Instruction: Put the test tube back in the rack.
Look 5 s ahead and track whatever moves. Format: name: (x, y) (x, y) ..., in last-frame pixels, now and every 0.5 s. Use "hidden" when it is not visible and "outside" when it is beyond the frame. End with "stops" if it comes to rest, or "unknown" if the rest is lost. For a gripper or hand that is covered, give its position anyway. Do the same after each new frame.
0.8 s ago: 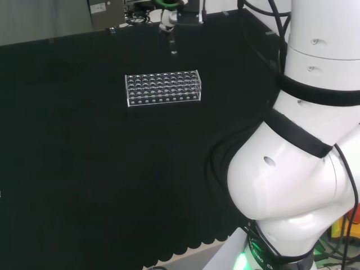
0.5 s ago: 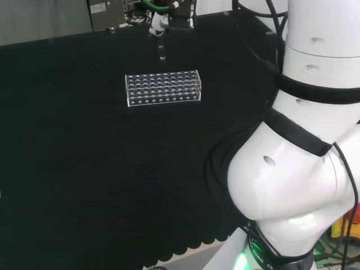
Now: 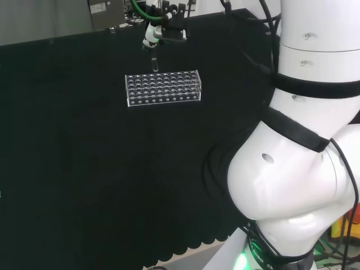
clear glass test tube: (154, 53) (151, 59) (153, 62) (154, 65) (154, 69) (153, 73) (152, 77) (153, 79) (152, 84) (150, 84) (148, 83)
robot's hand: (153, 46) (151, 52) (153, 56) (155, 62) (157, 63) (153, 67) (153, 69) (154, 71) (152, 78) (149, 87) (145, 68)

